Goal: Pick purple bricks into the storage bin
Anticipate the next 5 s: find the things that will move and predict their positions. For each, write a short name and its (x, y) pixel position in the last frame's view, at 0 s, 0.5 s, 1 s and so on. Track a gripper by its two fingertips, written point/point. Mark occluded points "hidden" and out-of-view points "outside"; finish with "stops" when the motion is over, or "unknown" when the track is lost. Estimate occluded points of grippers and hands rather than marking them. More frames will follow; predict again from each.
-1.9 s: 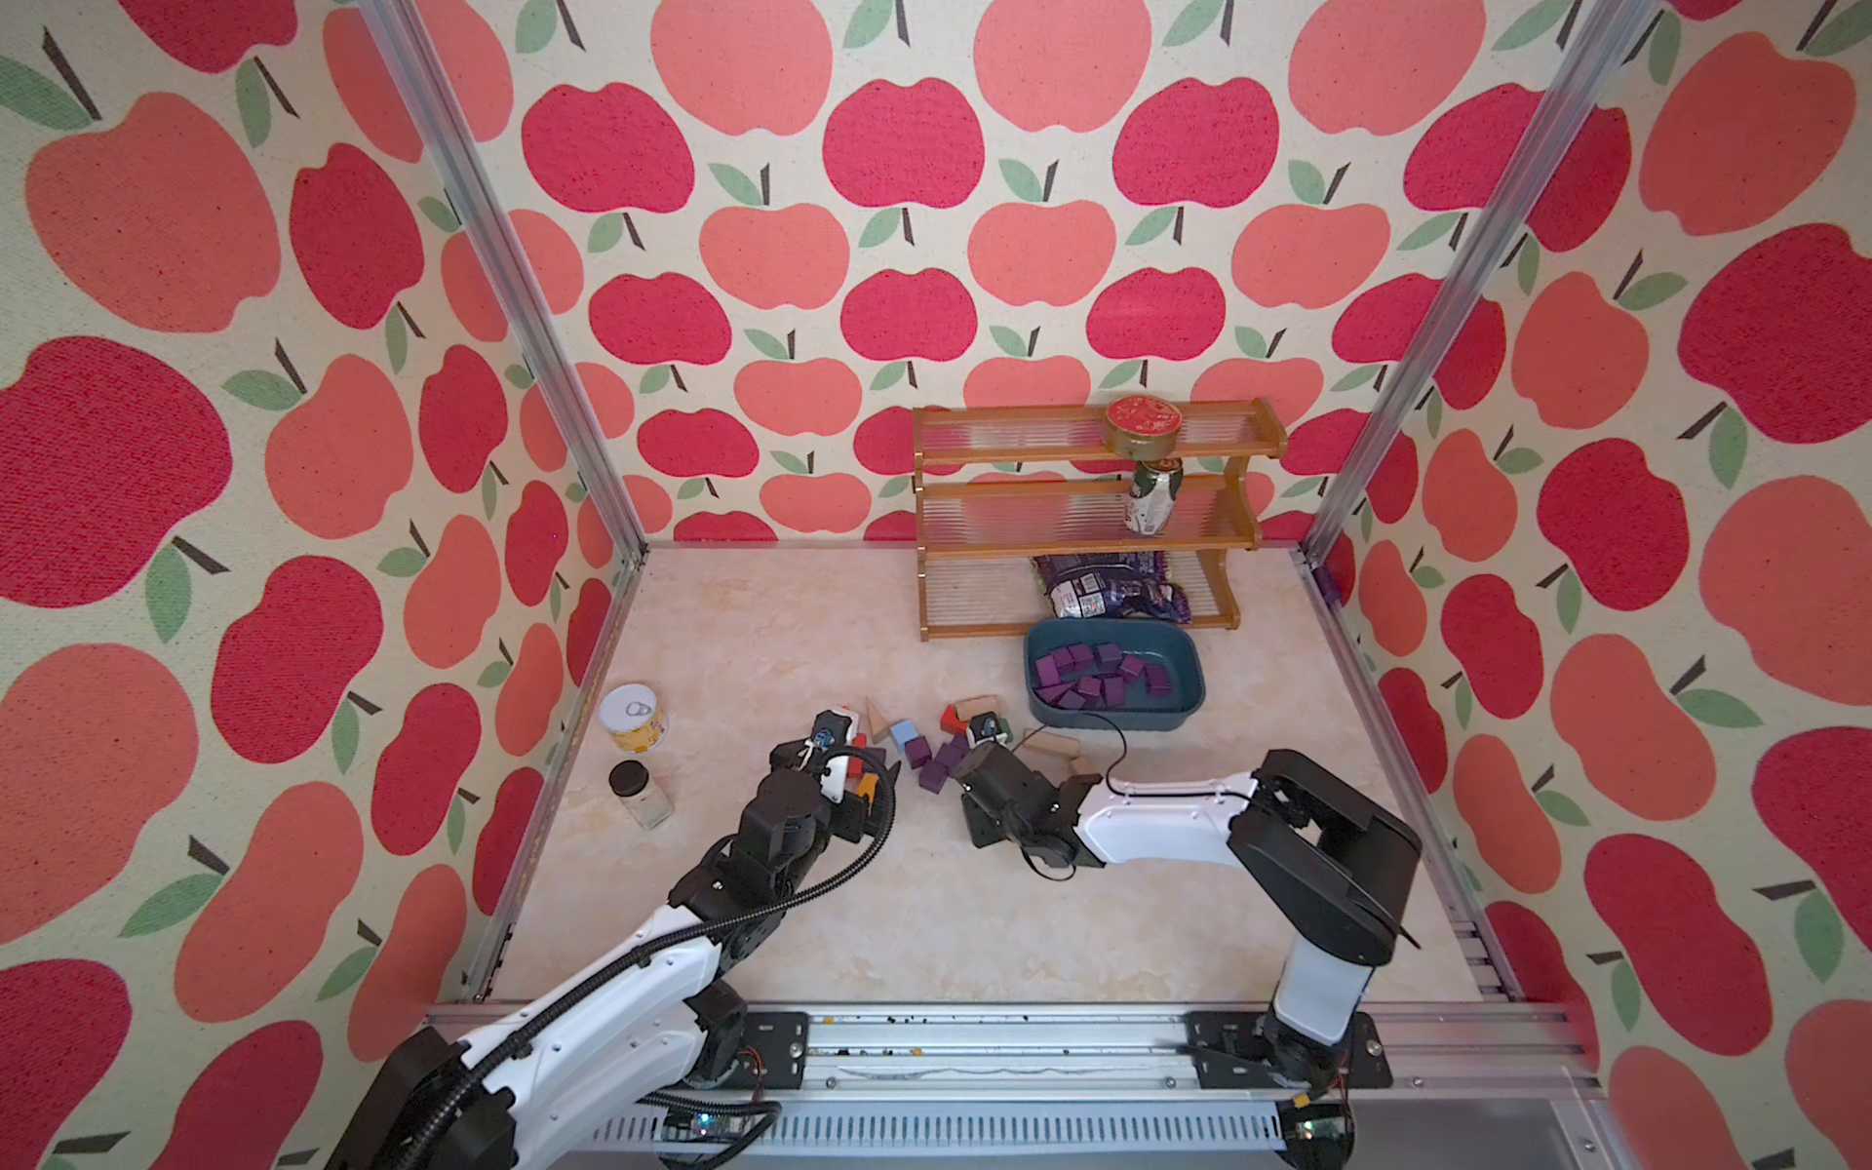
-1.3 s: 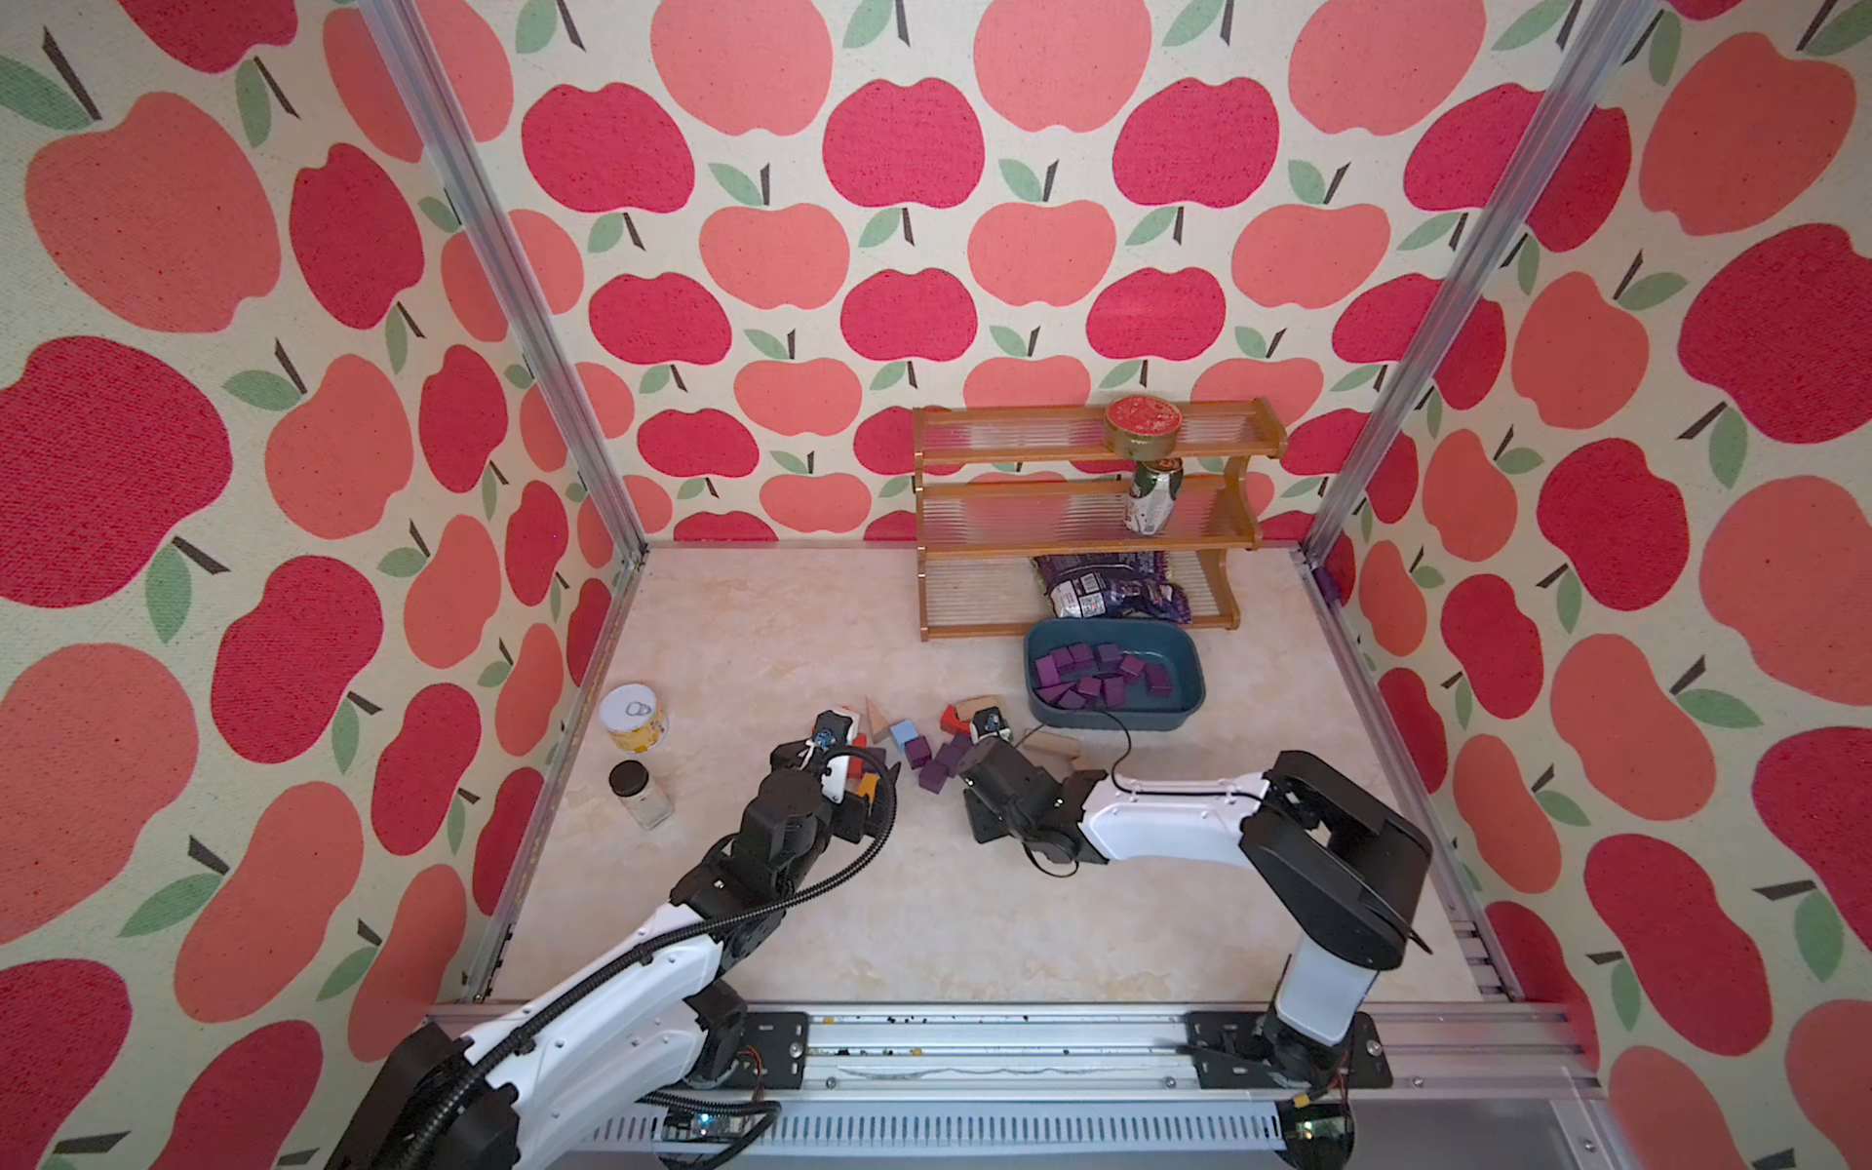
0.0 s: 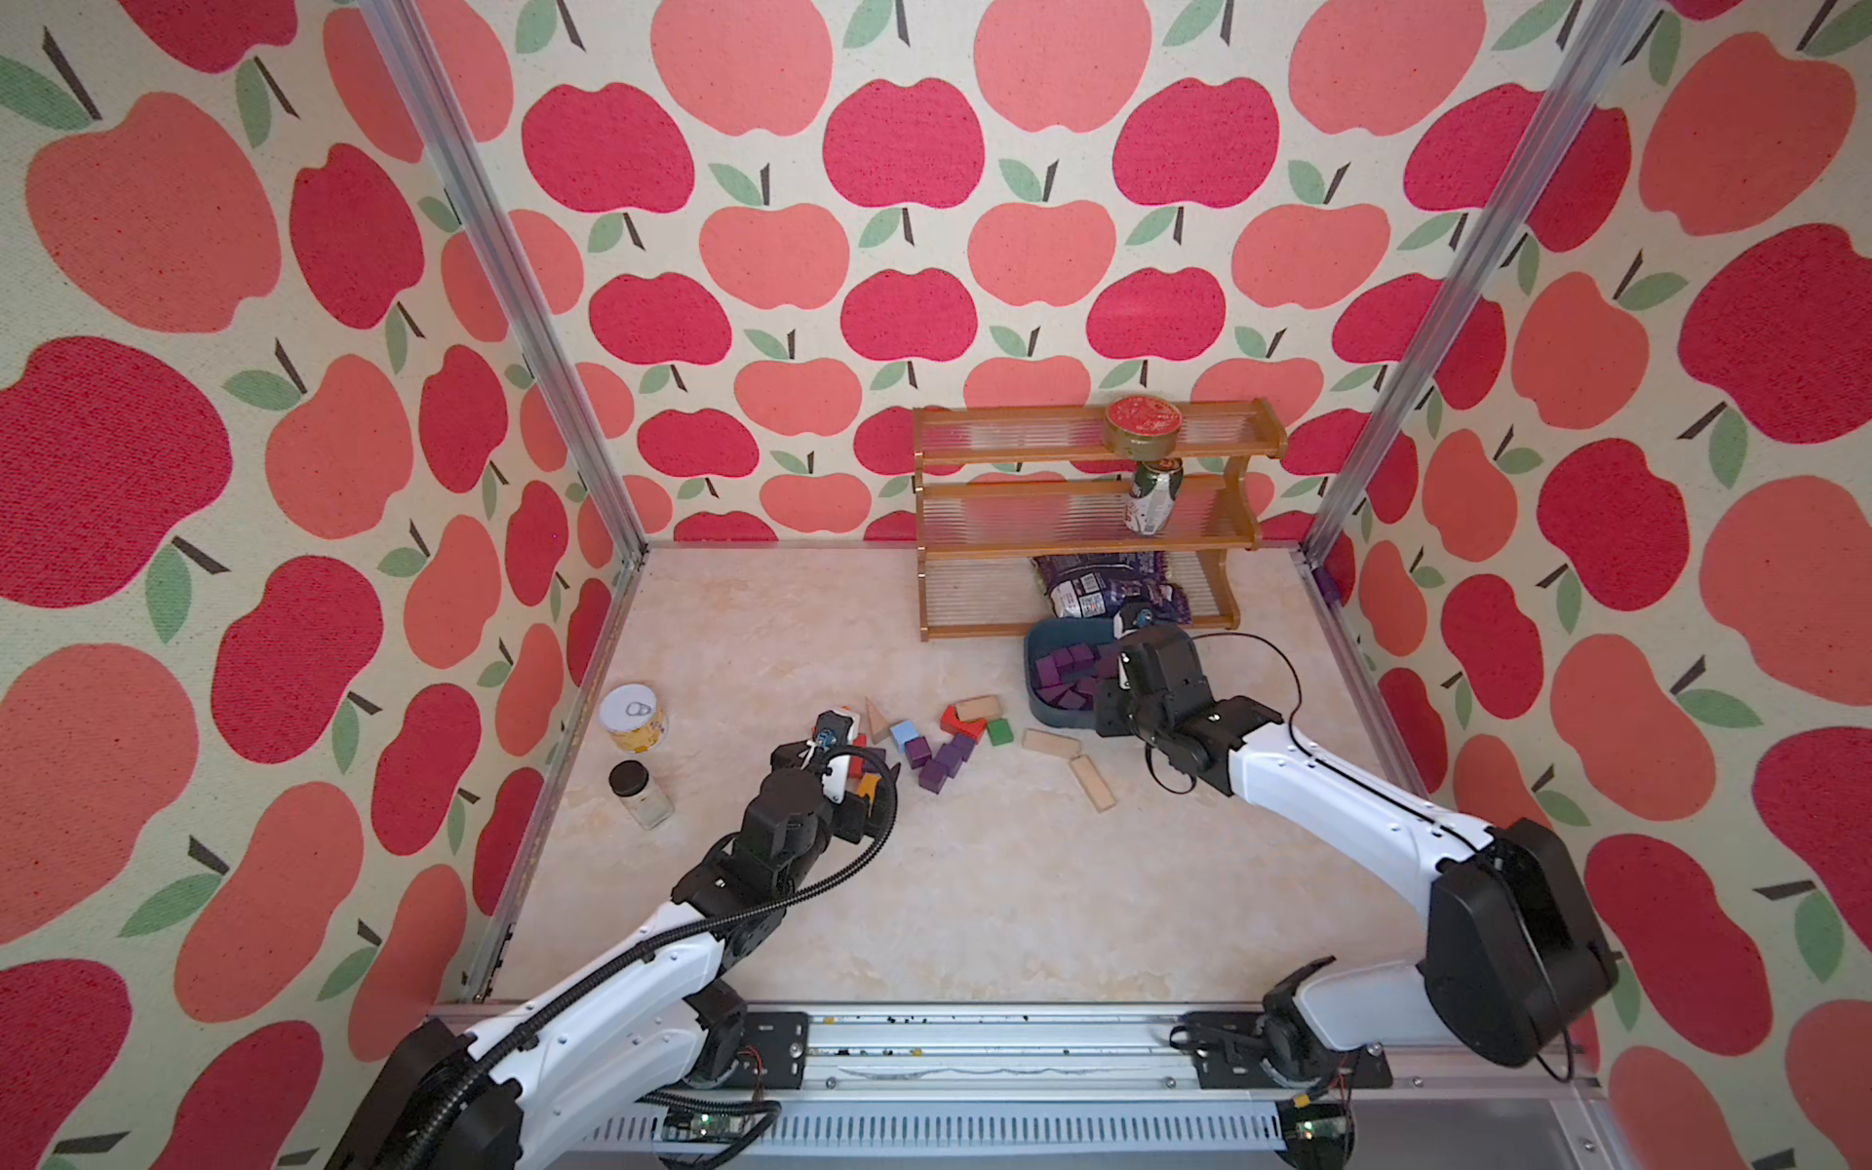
robot's left gripper: (822, 740)/(894, 767) (823, 743)/(894, 770) (823, 745)/(895, 772) (825, 746)/(896, 773) (825, 746)/(896, 774) (828, 743)/(899, 771) (835, 744)/(905, 773) (855, 753)/(920, 788) (877, 761)/(932, 796) (903, 763)/(939, 789) (908, 775)/(938, 796)
robot's right gripper: (1101, 690)/(1124, 688) (1122, 681)/(1145, 680) (1125, 665)/(1147, 664) (1123, 653)/(1145, 653) (1112, 660)/(1162, 656) (1119, 706)/(1171, 703) (1114, 722)/(1182, 713) (1104, 735)/(1168, 723) (1105, 745)/(1167, 730) (1104, 739)/(1167, 721) (1103, 768)/(1164, 747)

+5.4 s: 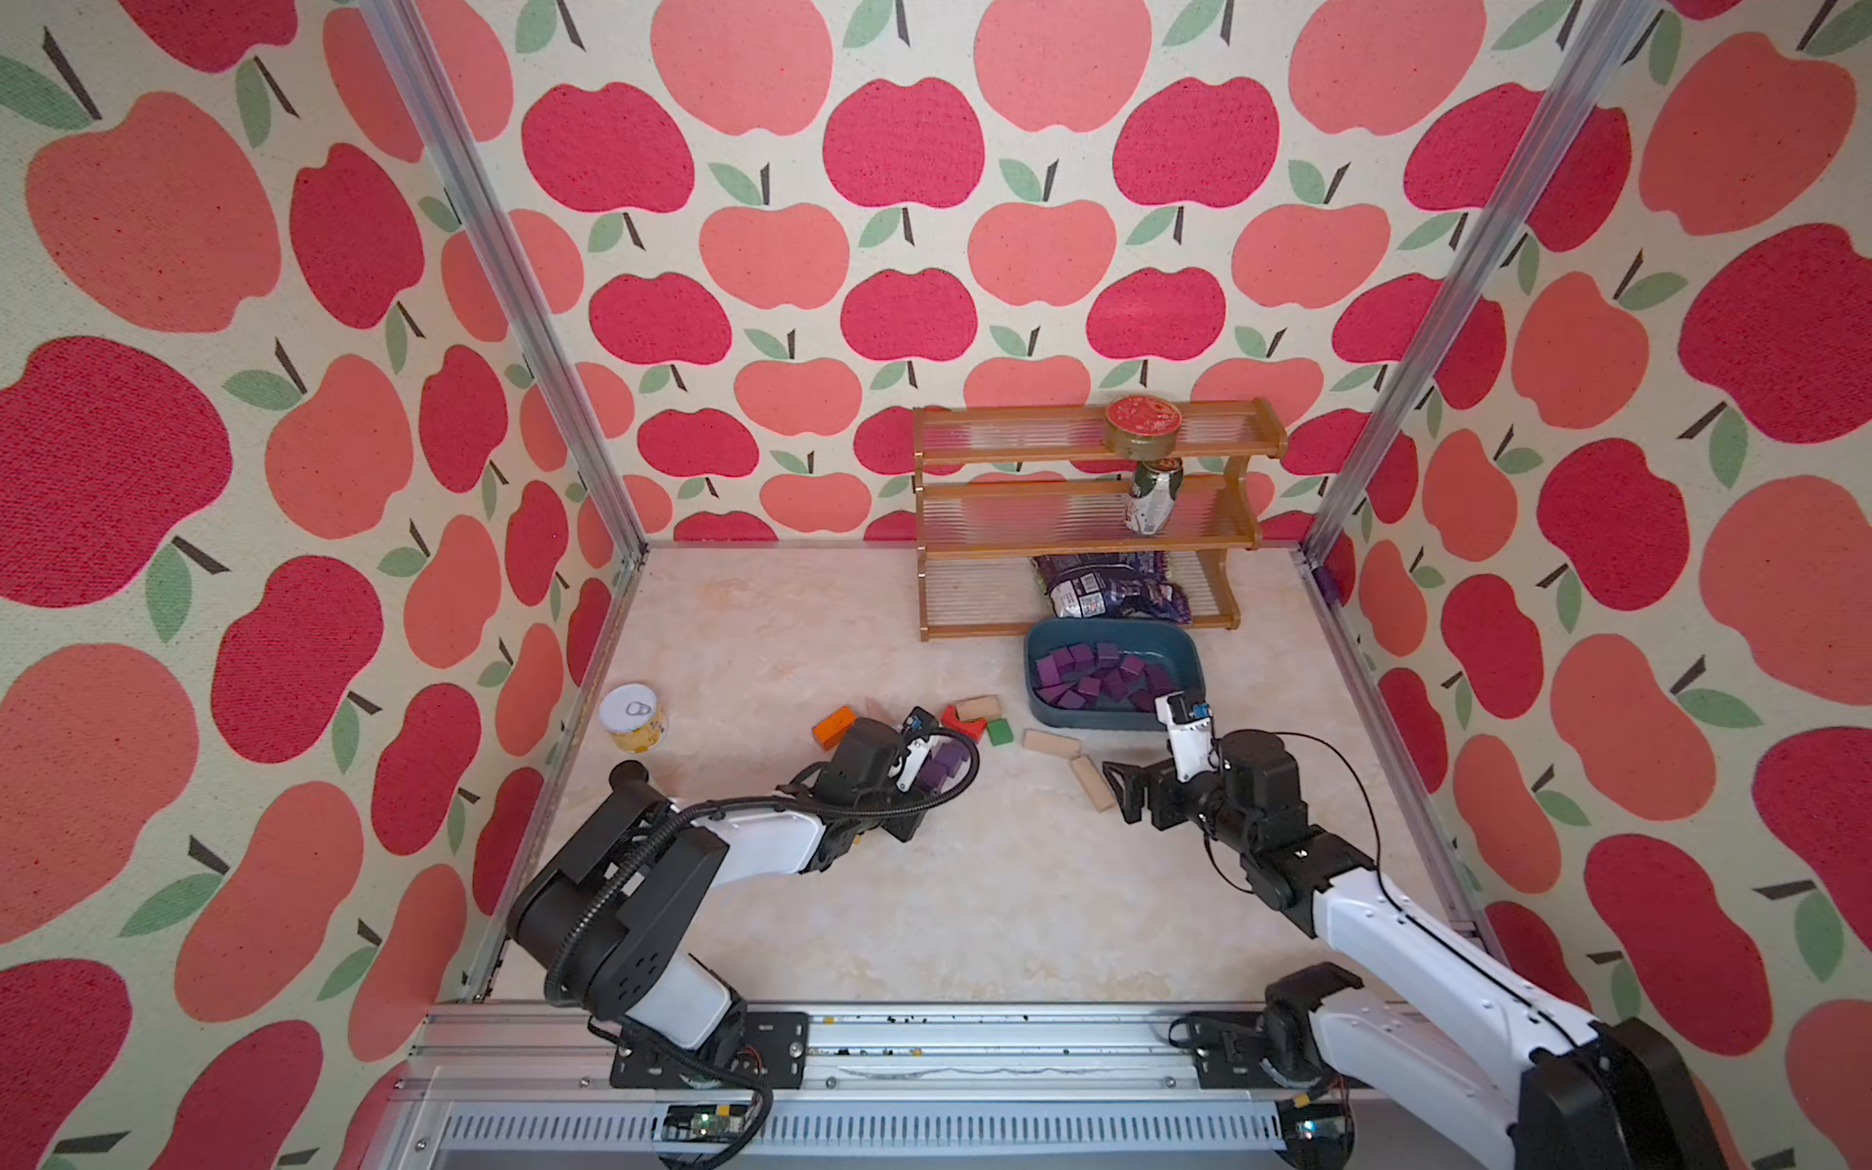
purple brick: (933, 775) (933, 775) (933, 775) hidden hidden hidden hidden hidden (1071, 679) (1071, 679) hidden
robot's left gripper: (911, 778)/(936, 795) (917, 770)/(942, 786) (931, 773)/(947, 784) (936, 763)/(952, 774) (981, 698)/(998, 711) (1034, 660)/(1050, 673) (1054, 653)/(1084, 677) (1053, 640)/(1107, 687) (1013, 651)/(1076, 702) (878, 734)/(944, 776) (828, 732)/(899, 763)
robot's right gripper: (1104, 767)/(1166, 746) (1107, 764)/(1170, 744) (1108, 764)/(1170, 744) (1108, 763)/(1171, 744) (1111, 762)/(1175, 745) (1118, 758)/(1184, 745) (1124, 755)/(1192, 745) (1127, 754)/(1196, 745) (1122, 753)/(1188, 745) (1043, 727)/(1102, 707) (967, 691)/(1025, 673)

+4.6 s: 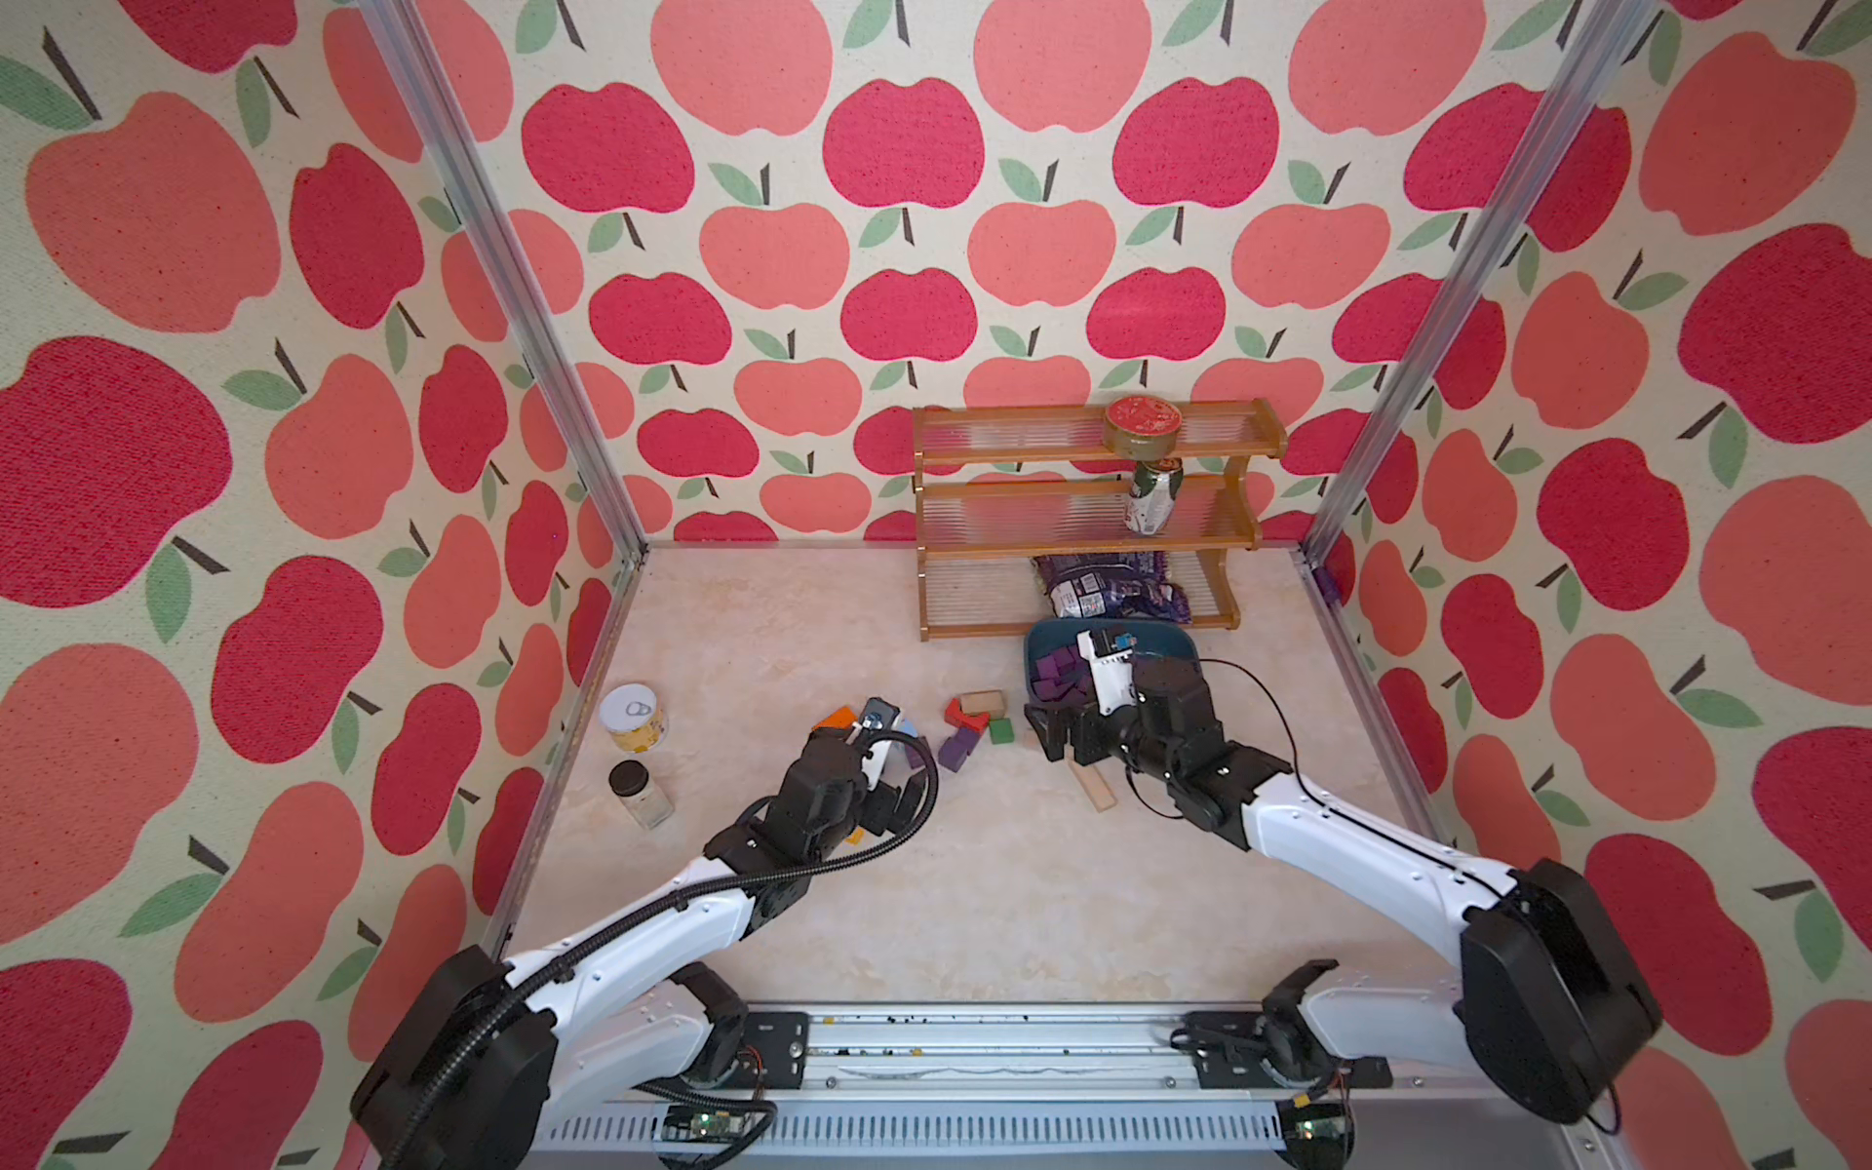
robot's left gripper: (857, 733)/(924, 771) (821, 733)/(893, 761) (808, 734)/(882, 756) stops
robot's right gripper: (1026, 709)/(1086, 691) (968, 698)/(1024, 680) (963, 735)/(1001, 718) (945, 744)/(978, 727) (935, 754)/(968, 732) (937, 758)/(964, 739) (937, 754)/(962, 736) (937, 754)/(962, 736) (936, 756)/(963, 735) (941, 753)/(960, 738) (951, 750)/(969, 736)

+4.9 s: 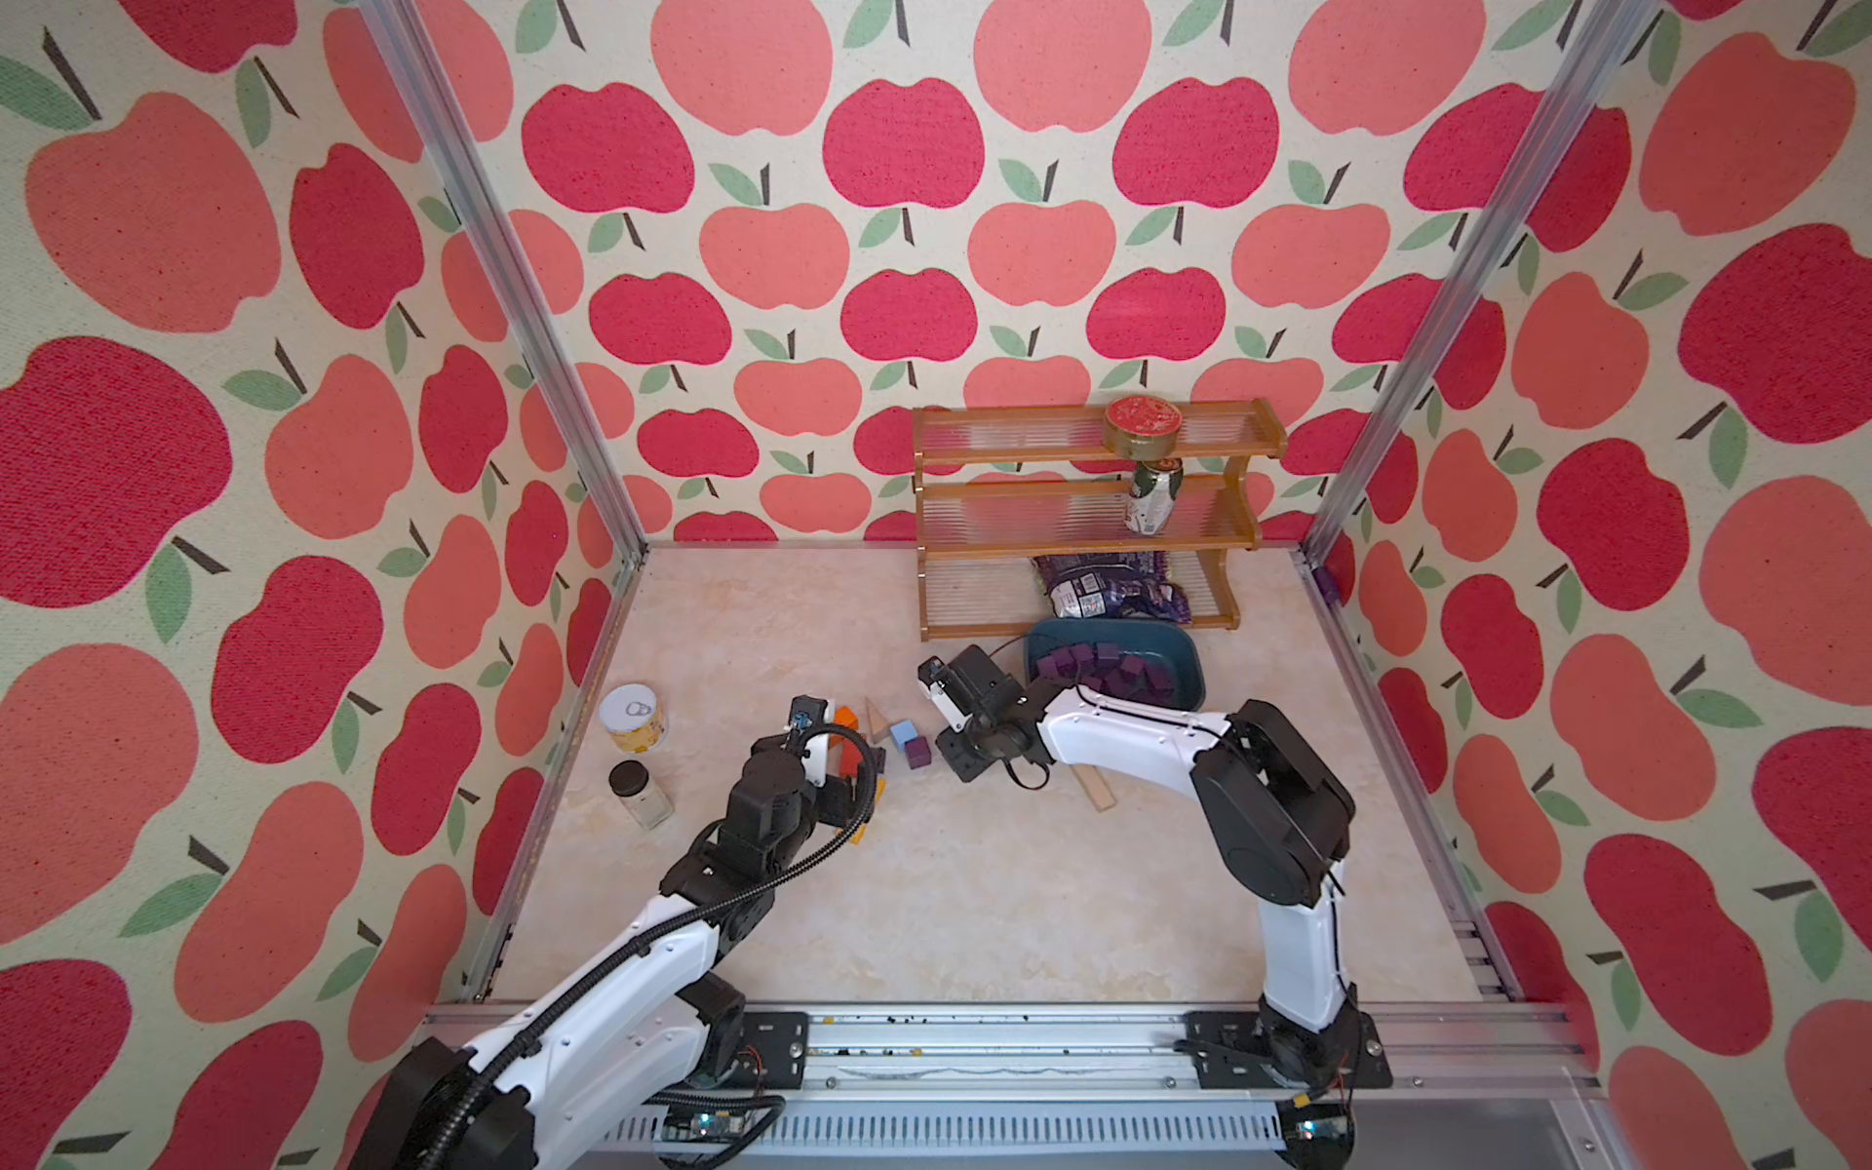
robot's right gripper: (950, 752)/(968, 737) (971, 721)/(990, 709) (992, 707)/(1011, 697) (1039, 666)/(1060, 659) (1080, 638)/(1110, 633) (1053, 640)/(1102, 630) (952, 701)/(989, 682) (926, 747)/(955, 718) (918, 772)/(944, 745) stops

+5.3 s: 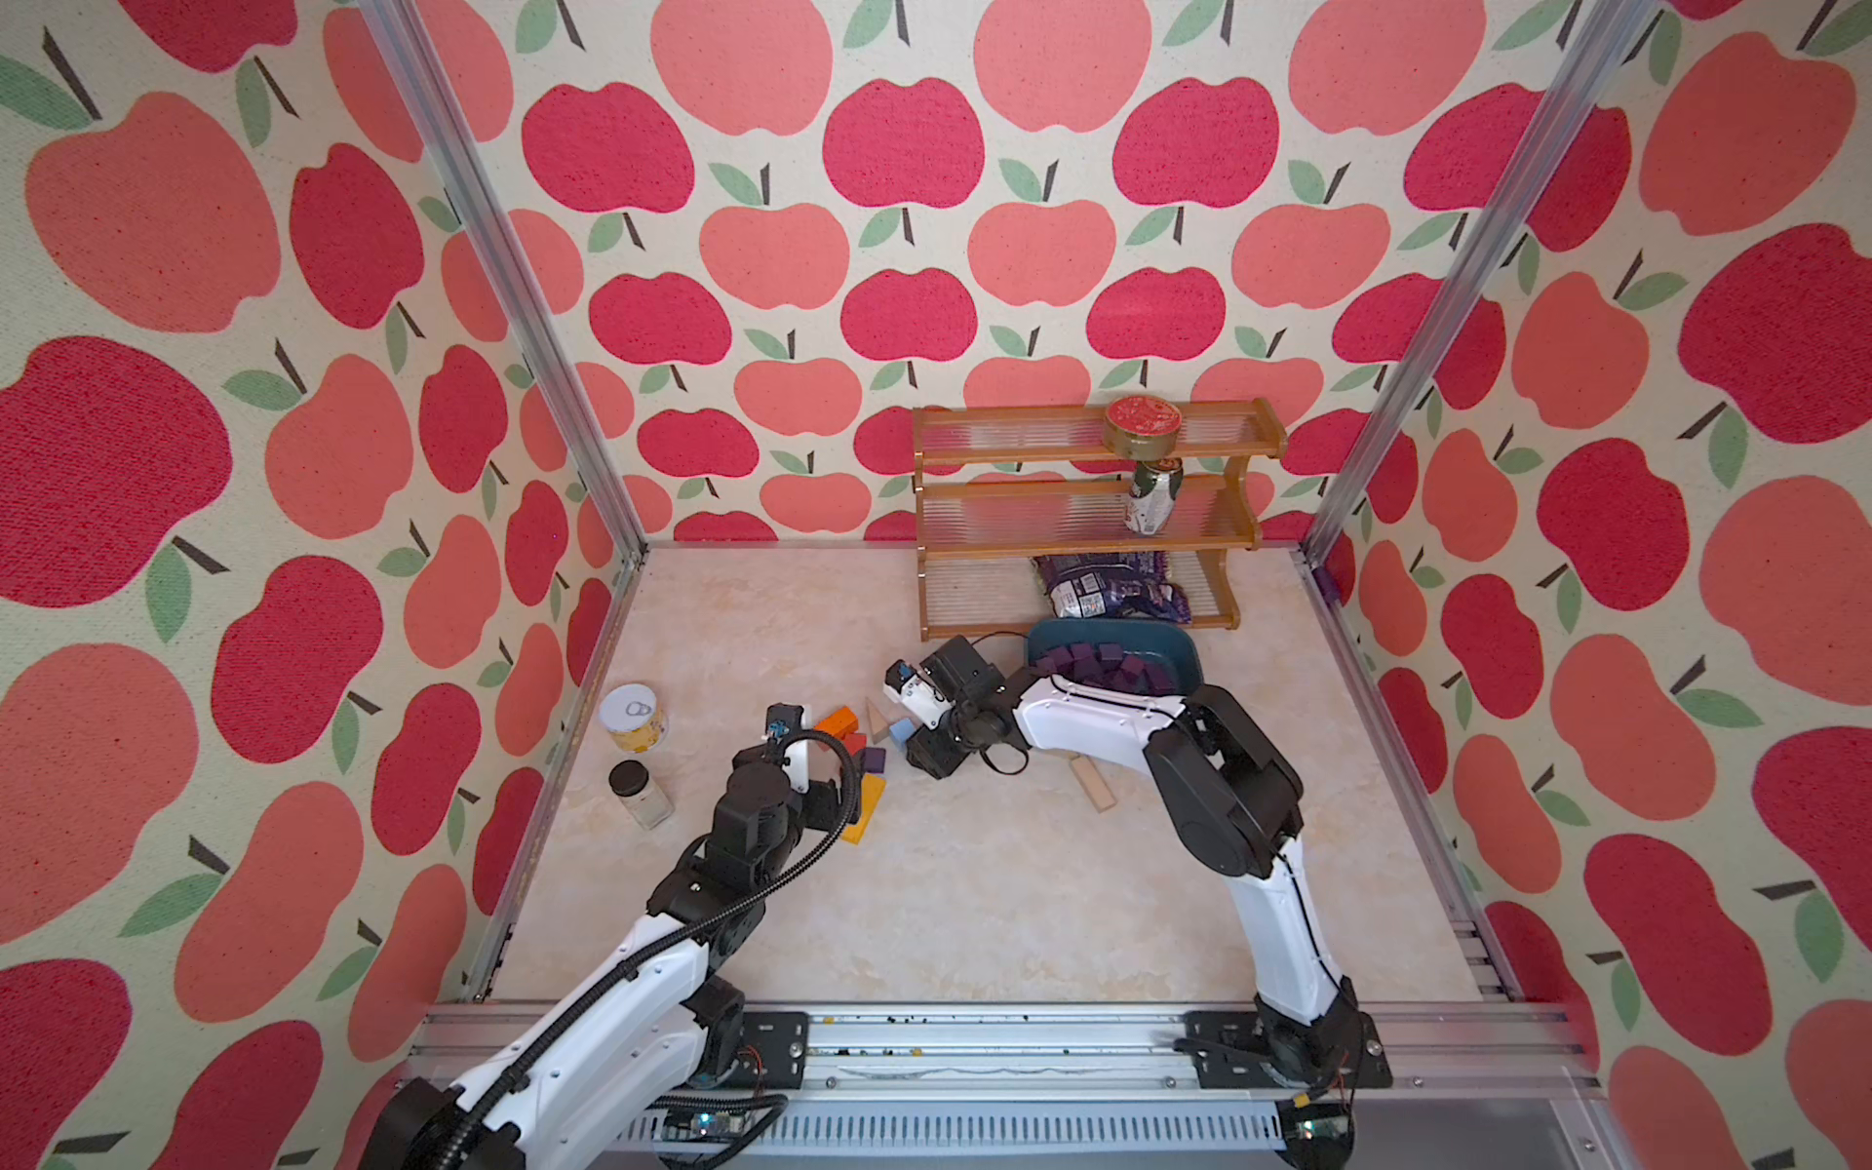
robot's right gripper: (910, 760)/(932, 737) (918, 753)/(937, 734) (926, 751)/(944, 733) (930, 740)/(950, 721) (923, 739)/(944, 719) (925, 743)/(949, 722) (923, 737)/(939, 723) (935, 733)/(951, 719) (978, 682)/(998, 671) (1055, 670)/(1077, 663) (1099, 670)/(1140, 668)

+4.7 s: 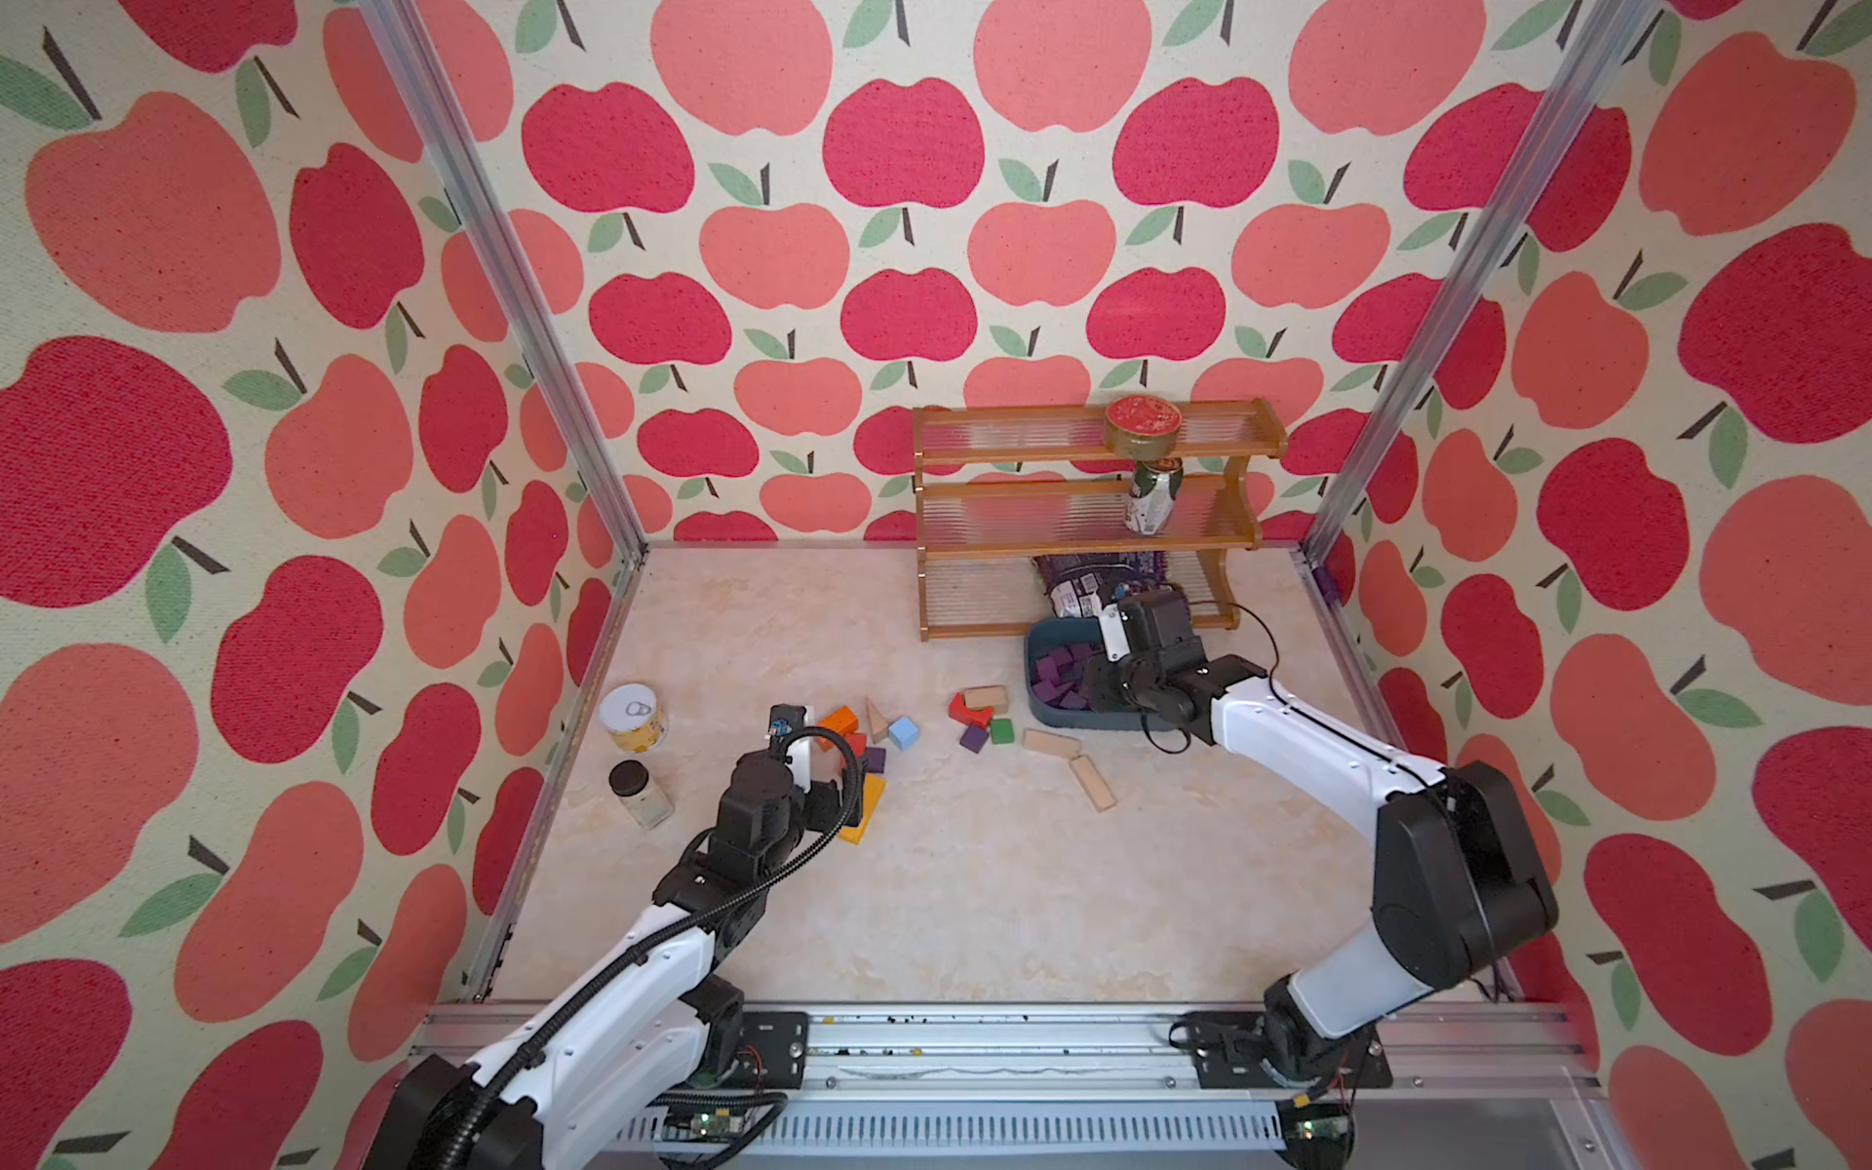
robot's right gripper: (1083, 671)/(1106, 666) (1097, 671)/(1146, 669) (1018, 700)/(1055, 688) (973, 759)/(1001, 742) (963, 755)/(991, 737) (956, 749)/(984, 732) (956, 745)/(985, 726) (961, 741)/(989, 720) (965, 741)/(988, 722) (970, 742)/(989, 727) (978, 749)/(996, 734)

